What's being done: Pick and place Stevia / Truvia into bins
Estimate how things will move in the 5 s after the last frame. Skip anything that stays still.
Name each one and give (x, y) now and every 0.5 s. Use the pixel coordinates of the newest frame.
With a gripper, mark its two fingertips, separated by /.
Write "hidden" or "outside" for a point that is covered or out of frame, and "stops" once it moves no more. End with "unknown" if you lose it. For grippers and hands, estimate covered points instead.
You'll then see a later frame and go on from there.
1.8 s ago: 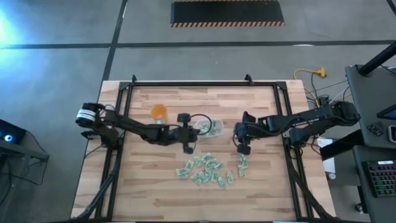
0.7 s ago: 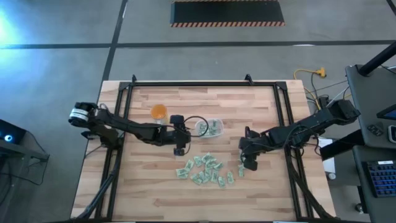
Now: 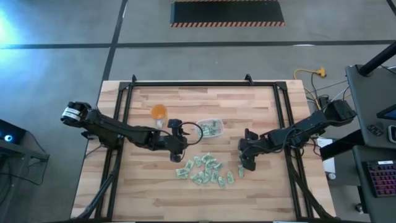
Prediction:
green sweetener packet: (189, 165) (189, 165) (189, 165) (189, 165) (189, 165) (189, 165) (189, 165) (189, 165) (189, 163) hidden (205, 130)
robot's left gripper: (190, 134)/(190, 143) (190, 134)/(189, 143) (188, 134)/(188, 143) (188, 134)/(188, 143) (185, 142)/(183, 150) (185, 156)/(182, 164) (190, 161)/(187, 168) (193, 161)/(189, 169) (190, 161)/(188, 164) (191, 156)/(191, 156) (205, 136)/(205, 136)
robot's right gripper: (240, 157)/(241, 152) (239, 154)/(239, 154) (221, 128)/(221, 128) (216, 121)/(216, 121) (216, 123)/(217, 118) (217, 128)/(218, 123) (219, 130)/(219, 126) stops

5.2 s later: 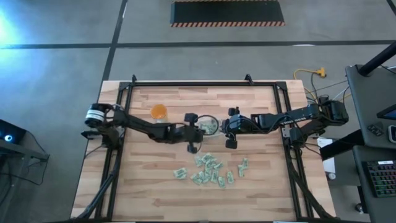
green sweetener packet: (244, 164) (244, 164) (244, 164) hidden hidden hidden hidden hidden hidden hidden (215, 134)
robot's left gripper: (205, 130)/(205, 130) (203, 125)/(203, 130) (190, 130)/(190, 136) (190, 135)/(190, 141) stops
robot's right gripper: (220, 131)/(220, 128) (222, 133)/(223, 130) (236, 154)/(236, 152) (244, 164)/(244, 161) (245, 162)/(246, 160) (246, 161)/(247, 158) (243, 151)/(243, 150) (242, 159)/(243, 152) (243, 158)/(244, 151) (242, 154)/(242, 153) (225, 141)/(225, 141)

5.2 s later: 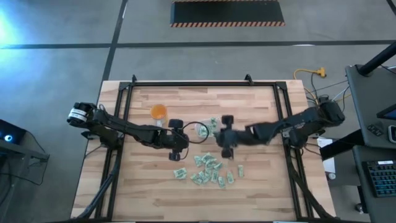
green sweetener packet: (180, 172) (180, 172) (180, 172) (180, 172) (180, 172) (180, 172) (179, 171) (185, 163) (197, 140) (204, 125) (204, 126)
robot's left gripper: (187, 136)/(186, 142) (183, 139)/(182, 146) (181, 157)/(179, 163) (182, 168)/(179, 175) (183, 168)/(181, 174) (182, 167)/(180, 174) (180, 169)/(178, 172) (182, 166)/(182, 166) (197, 137)/(197, 137) (203, 124)/(203, 124) (204, 123)/(204, 128)
robot's right gripper: (214, 134)/(214, 134) (216, 126)/(216, 124) (216, 130)/(217, 125) (217, 133)/(217, 128) stops

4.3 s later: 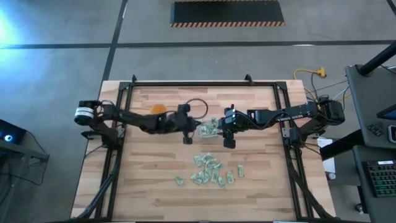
green sweetener packet: (241, 171) (241, 171) (241, 171) (241, 171) (241, 171) (241, 171) (241, 171) (241, 171) (240, 171) (234, 168) (223, 148)
robot's left gripper: (200, 123)/(200, 123) (204, 125)/(204, 127) (195, 135)/(193, 142) (186, 164)/(182, 171) stops
robot's right gripper: (217, 134)/(218, 129) (218, 134)/(218, 129) (220, 139)/(220, 134) (220, 140)/(220, 136) (237, 162)/(237, 158) (241, 170)/(241, 166) (240, 173)/(240, 167) (241, 173)/(241, 166) (239, 173)/(239, 168) (236, 173)/(236, 173) (223, 142)/(223, 142)

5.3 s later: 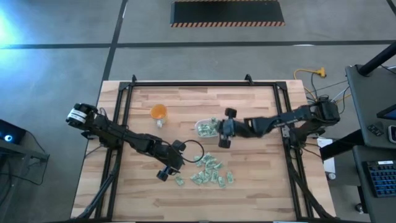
green sweetener packet: (179, 181) (179, 181) (179, 181) (179, 181) (184, 168) (194, 147) (203, 125) (204, 128) stops
robot's left gripper: (184, 165)/(181, 172) (184, 165)/(181, 172) (181, 169)/(178, 175) (182, 176)/(178, 182) (180, 179)/(180, 179) (194, 139)/(194, 139) (202, 122)/(202, 122) (204, 123)/(204, 128) (193, 138)/(192, 145) (189, 152)/(187, 159) (189, 152)/(186, 159)
robot's right gripper: (216, 126)/(216, 126) (215, 125)/(216, 122) (220, 133)/(221, 127) (225, 144)/(225, 139) (227, 148)/(227, 144) (232, 148)/(233, 145) (233, 148)/(233, 145) (232, 148)/(232, 145) (230, 170)/(228, 165) (228, 179)/(227, 173) (228, 178)/(227, 173)

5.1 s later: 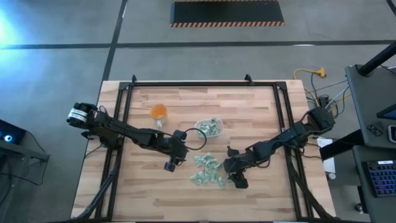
green sweetener packet: (230, 177) (230, 177) (230, 177) (220, 152) (211, 127) stops
robot's left gripper: (189, 152)/(186, 159) (189, 152)/(186, 159) (189, 152)/(186, 159) (188, 152)/(186, 159) (188, 152)/(186, 159) (188, 152)/(186, 159) (189, 152)/(187, 160) (198, 160)/(195, 167) (201, 157)/(198, 164) (198, 158)/(196, 163) (192, 159)/(192, 159)
robot's right gripper: (229, 178)/(227, 173) (230, 179)/(230, 175) (229, 177)/(229, 177) (220, 138)/(220, 138) (217, 122)/(217, 121) (214, 124)/(215, 121) (218, 127)/(218, 122) (223, 142)/(223, 137) (224, 144)/(224, 139) stops

